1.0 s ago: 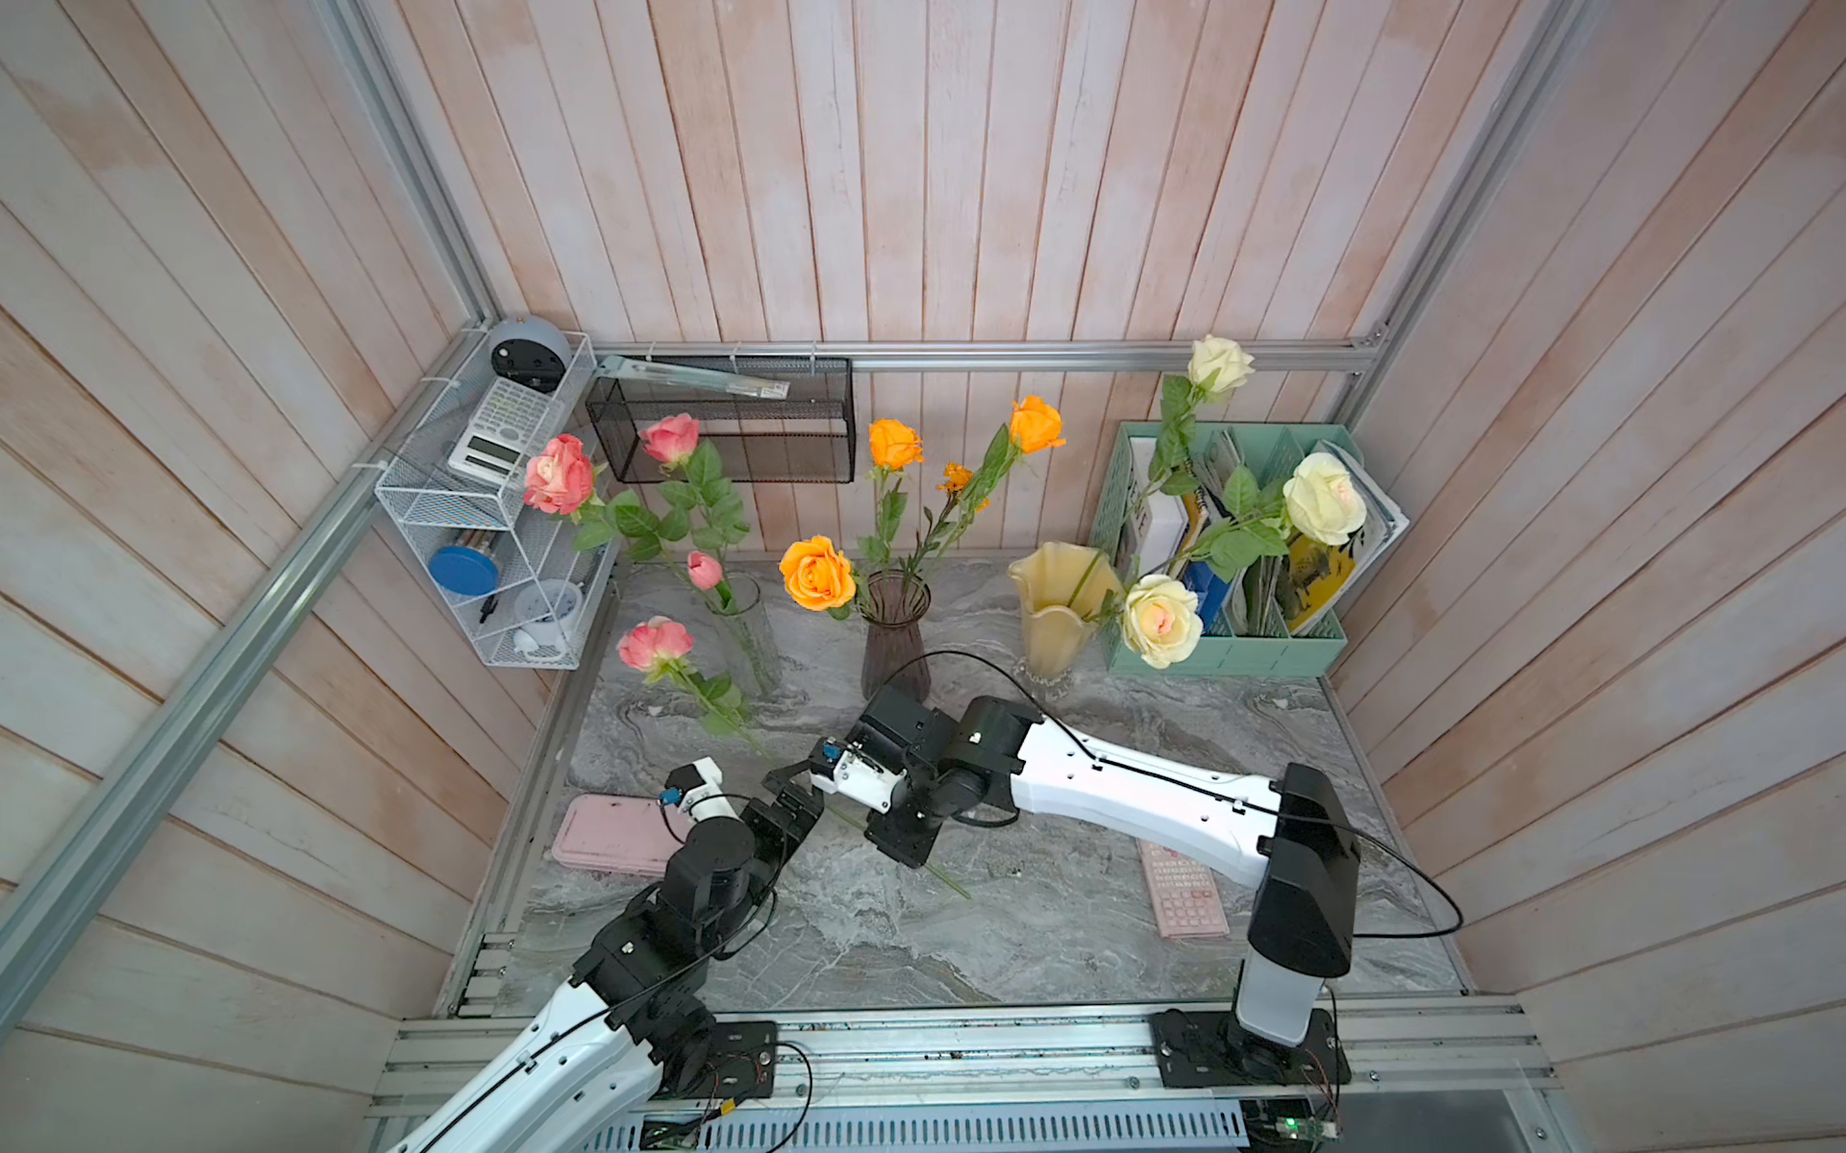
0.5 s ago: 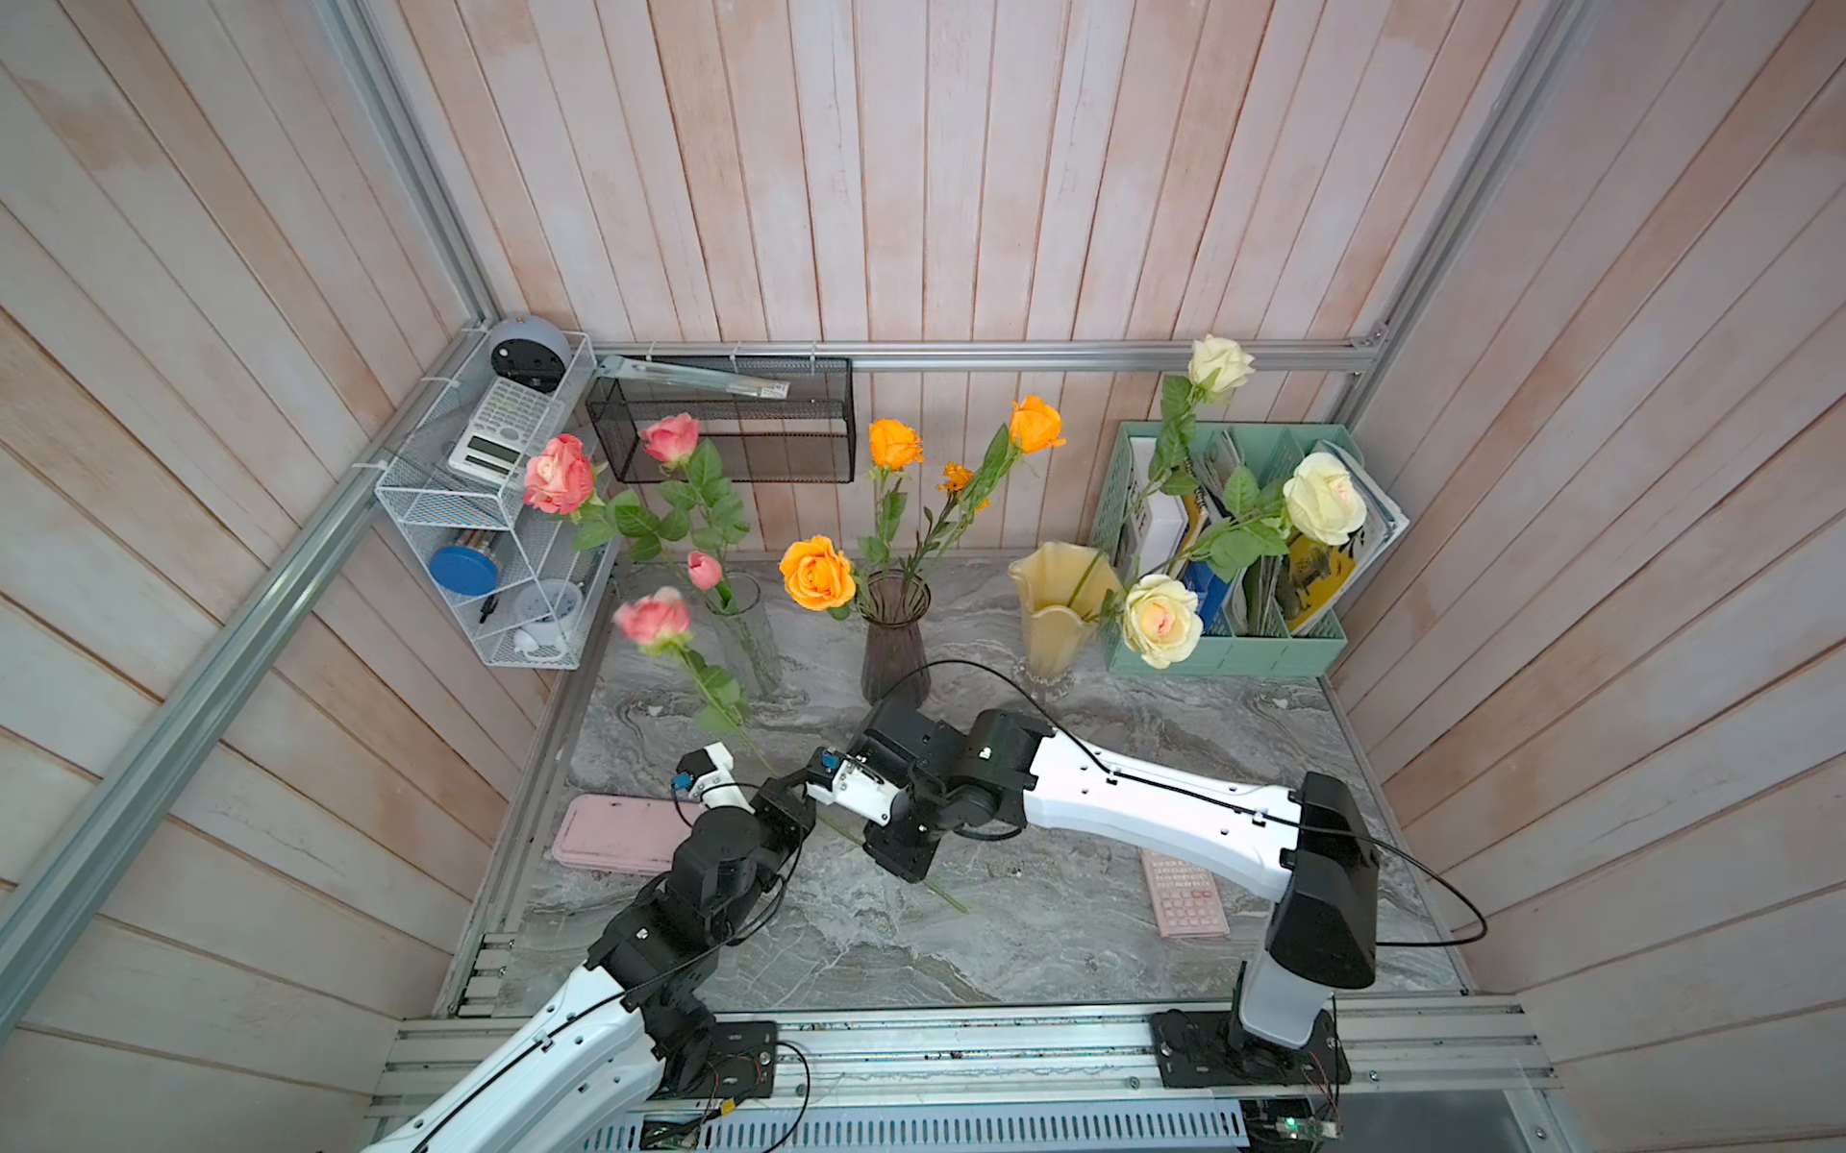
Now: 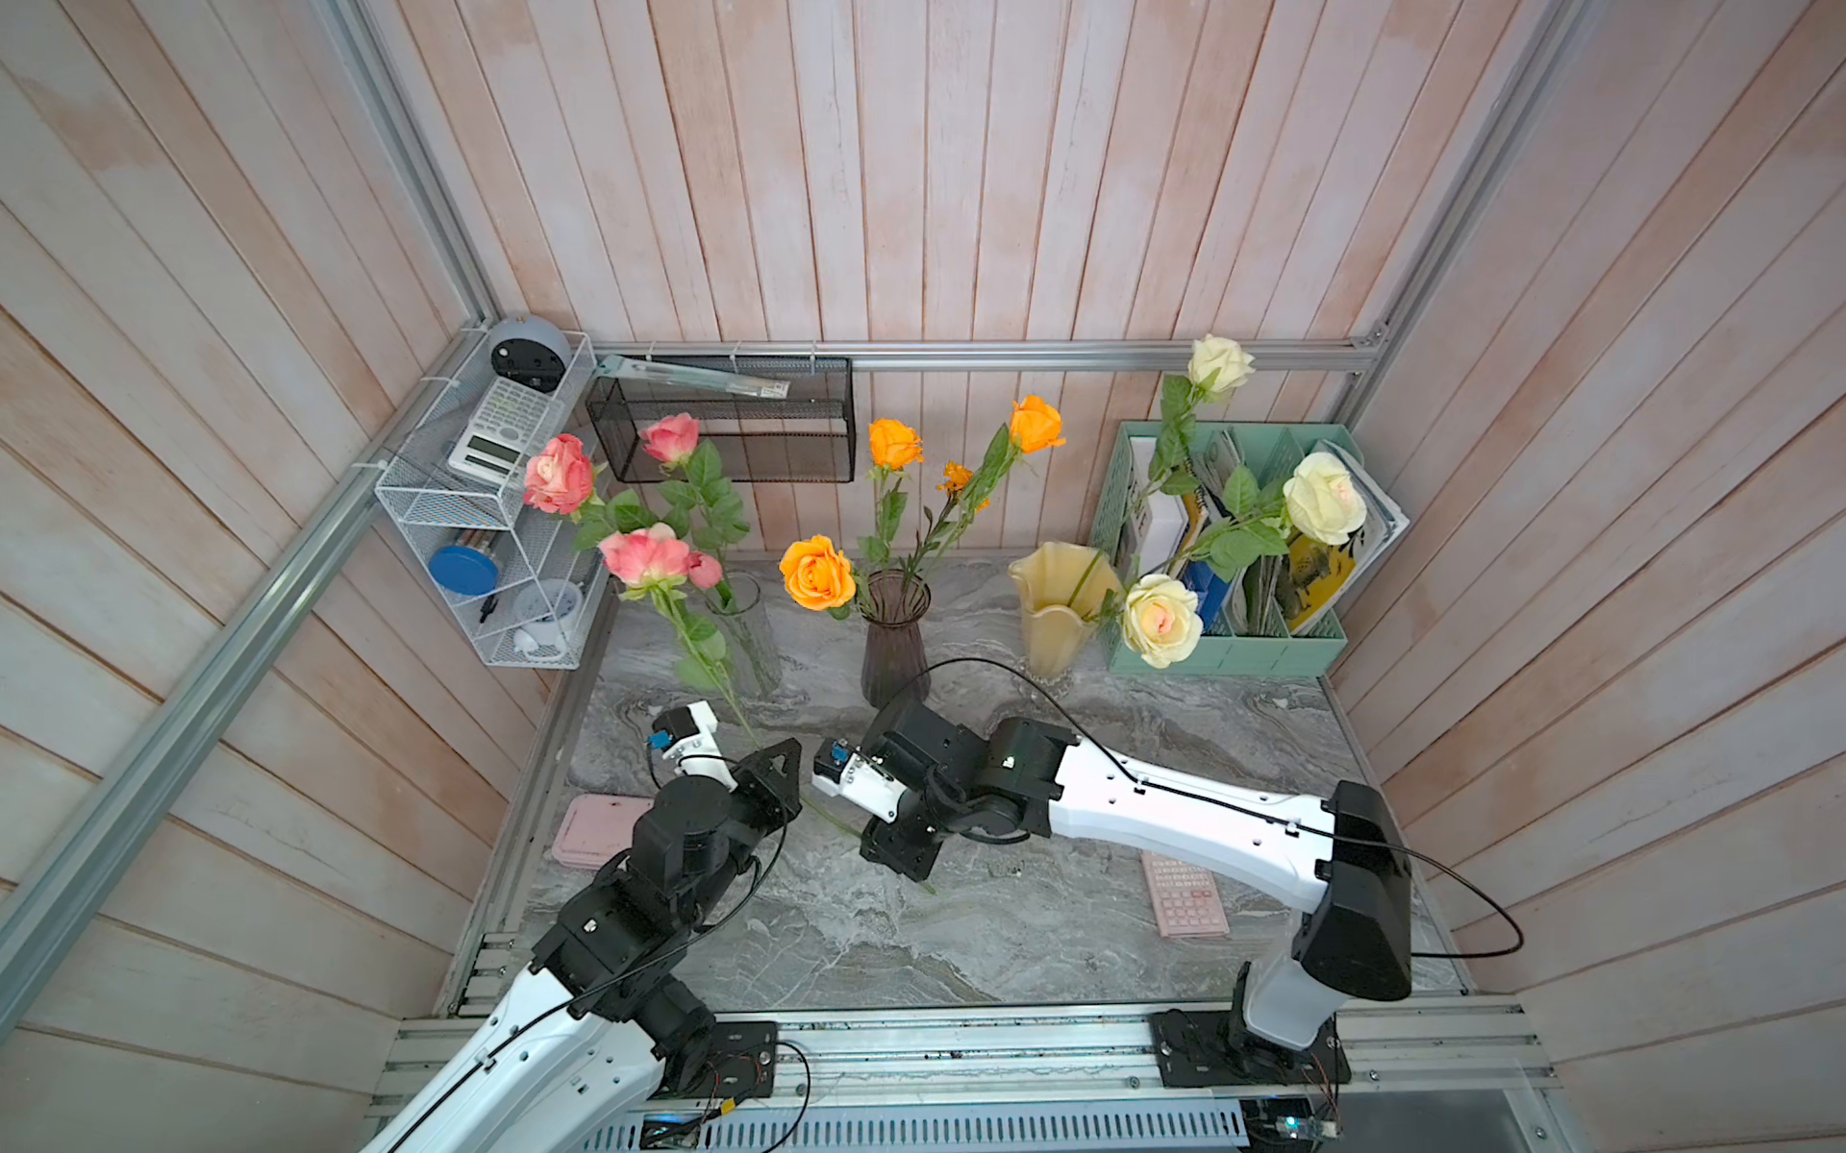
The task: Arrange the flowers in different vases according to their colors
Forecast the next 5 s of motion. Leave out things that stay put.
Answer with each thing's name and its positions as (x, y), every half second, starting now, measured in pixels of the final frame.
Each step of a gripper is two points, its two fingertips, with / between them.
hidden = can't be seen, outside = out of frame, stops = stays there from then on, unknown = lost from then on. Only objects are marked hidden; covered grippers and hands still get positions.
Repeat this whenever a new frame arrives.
long-stemmed pink rose: (730, 703) (660, 637) (646, 559) (680, 391) (711, 347) (736, 372) (745, 397) (756, 441) (756, 513) (751, 505) (789, 519)
robot's left gripper: (795, 746)/(797, 745) (729, 716)/(733, 715) (700, 651)/(705, 650) (714, 472)/(719, 472) (699, 422)/(703, 422) (725, 434)/(729, 434) (740, 452)/(743, 452) (736, 484)/(749, 484) (681, 508)/(761, 499) (658, 521)/(756, 506) (697, 646)/(799, 639)
robot's right gripper: (865, 856)/(877, 832) (939, 818)/(960, 794) (968, 807)/(992, 785) (968, 815)/(992, 796) (963, 839)/(986, 820) (964, 841)/(986, 824) (961, 847)/(982, 830) (960, 849)/(981, 832) (965, 856)/(984, 839) (971, 849)/(991, 832) (1036, 788)/(1066, 776)

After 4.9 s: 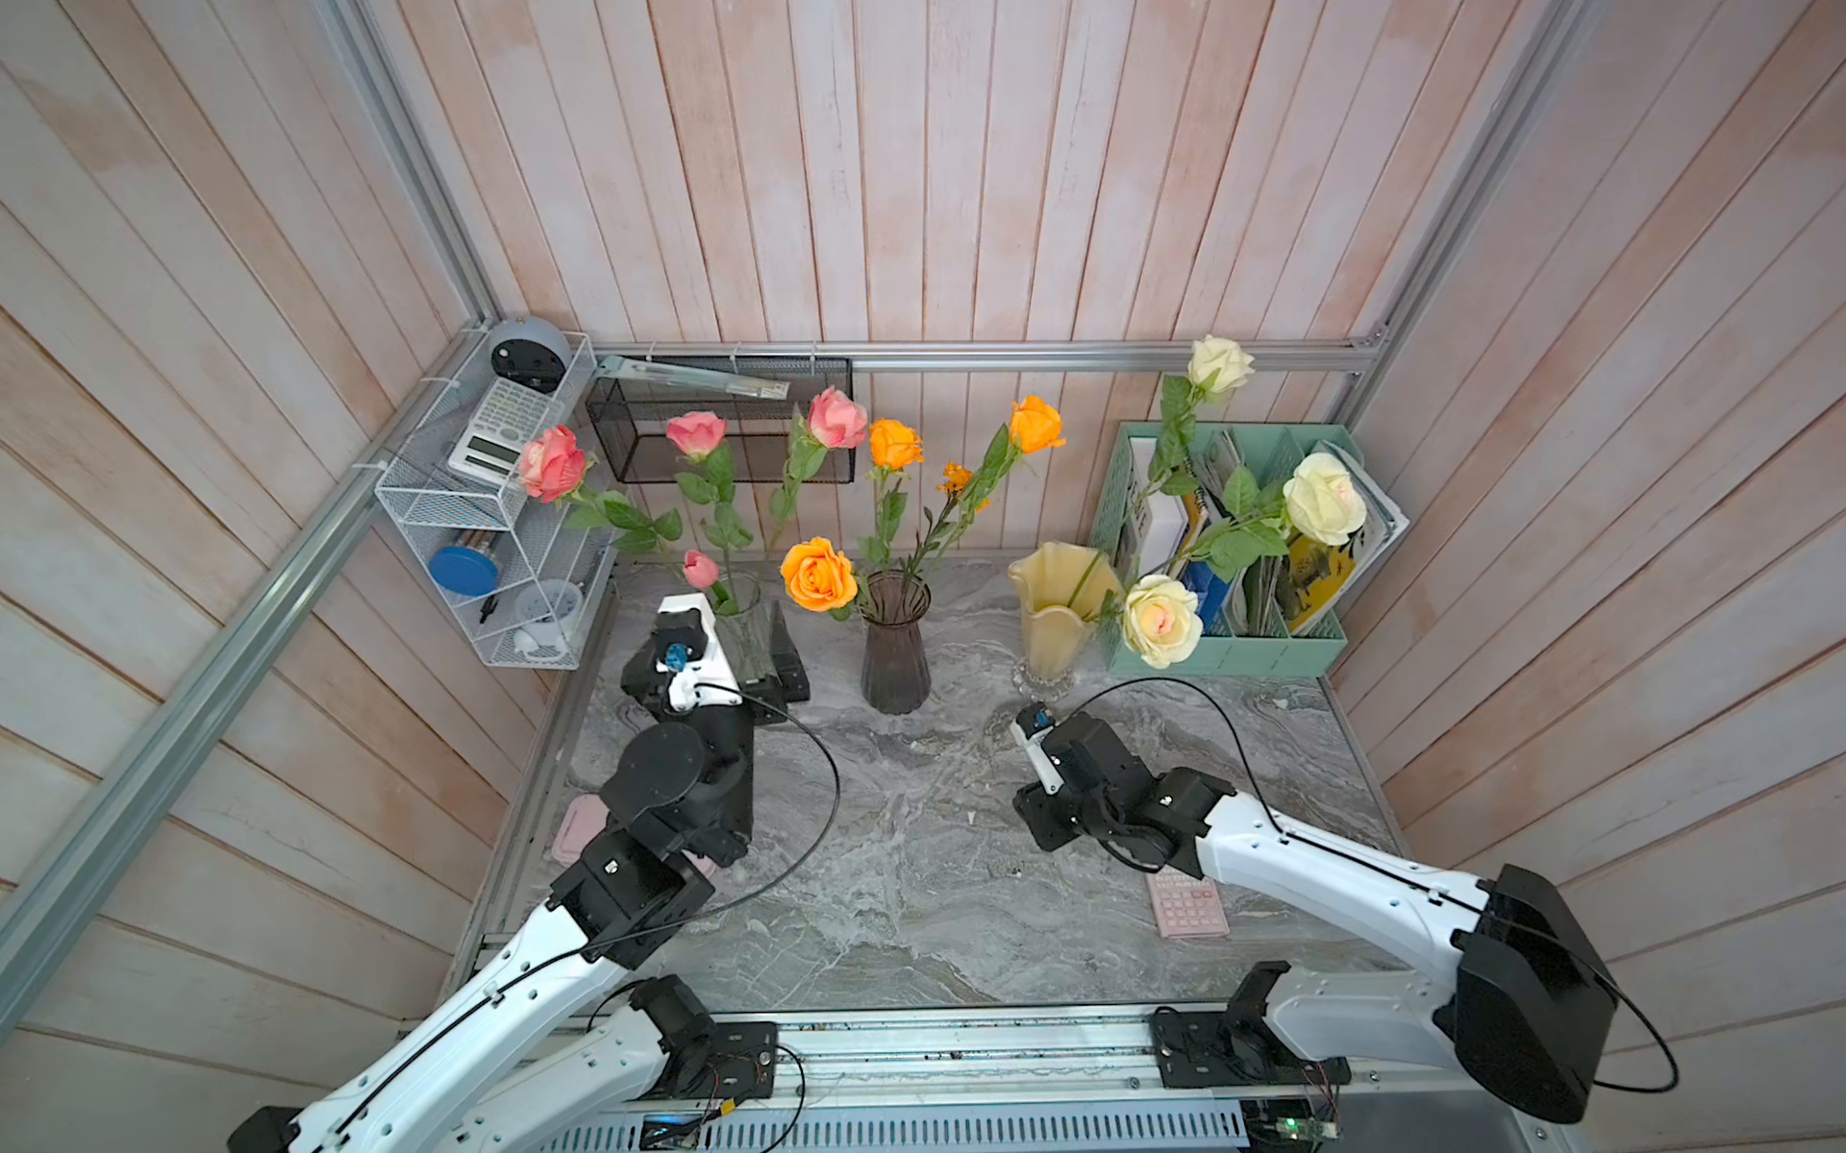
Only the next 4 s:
robot's left gripper: (676, 618)/(779, 607) (680, 725)/(774, 705) (590, 756)/(667, 708) (630, 737)/(702, 707) (650, 726)/(722, 704) stops
robot's right gripper: (1016, 804)/(1042, 790) (1147, 741)/(1198, 749) (1236, 718)/(1310, 755) (1234, 702)/(1307, 734) (1215, 692)/(1289, 716) (1199, 707)/(1271, 727) (1189, 691)/(1259, 708) stops

